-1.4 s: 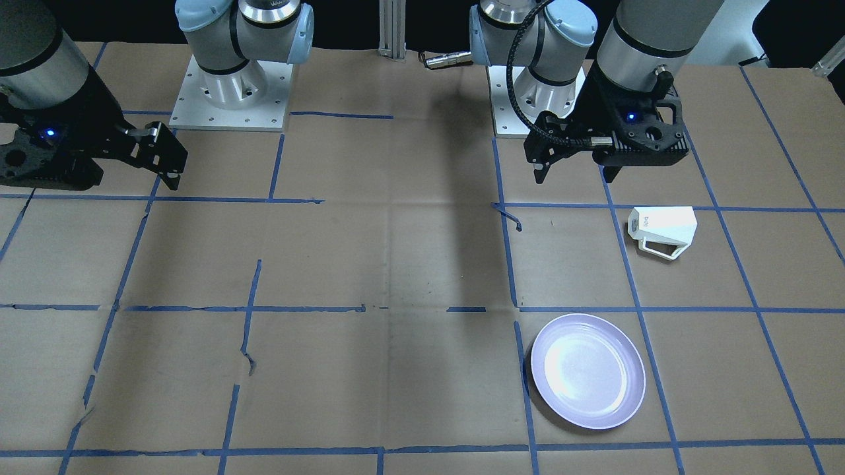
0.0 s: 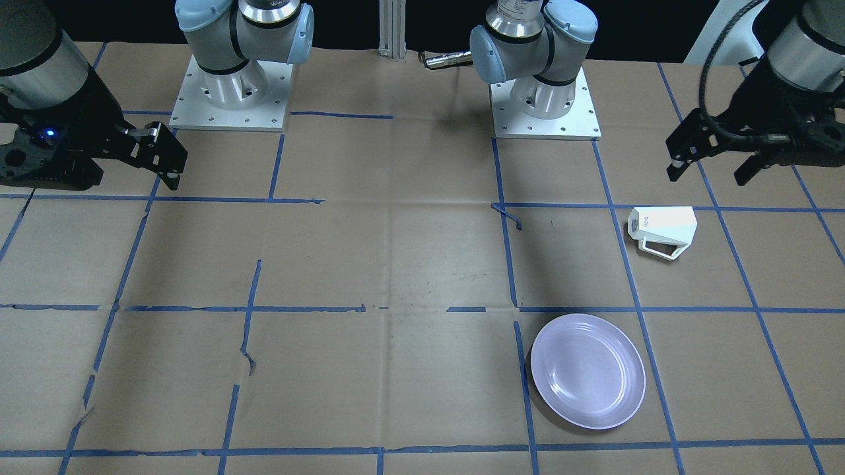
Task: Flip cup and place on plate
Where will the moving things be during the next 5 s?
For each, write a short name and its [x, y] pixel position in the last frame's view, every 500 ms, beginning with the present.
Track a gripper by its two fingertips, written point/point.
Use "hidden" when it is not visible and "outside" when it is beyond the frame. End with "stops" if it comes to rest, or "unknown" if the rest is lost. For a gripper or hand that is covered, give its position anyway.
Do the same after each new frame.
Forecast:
white faceted cup: [663, 228] [663, 228] [663, 228] [663, 228] [663, 228] [669, 228] [680, 227] [689, 228] [663, 264] [638, 300] [612, 336]
robot's left gripper: [730, 182]/[668, 179] [794, 185]/[739, 177] [805, 202]/[764, 188] [758, 212]/[733, 193] [706, 227]/[695, 203] [680, 224]/[677, 208] [683, 217]/[682, 215] [700, 211]/[700, 210] [670, 227]/[669, 225] [622, 276]/[619, 275] [596, 313]/[593, 311]

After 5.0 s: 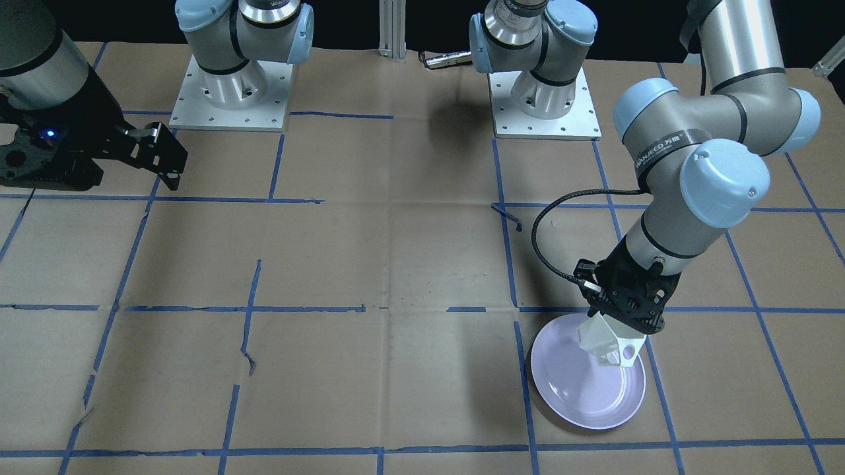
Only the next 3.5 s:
white faceted cup: [611, 338] [606, 347] [595, 346] stops
robot's left gripper: [595, 314]/[593, 312] [587, 326]/[585, 325] [580, 331]/[578, 330] [590, 337]/[568, 326] [614, 338]/[562, 316] [604, 292]/[544, 275] [596, 210]/[532, 202] [594, 170]/[529, 166]

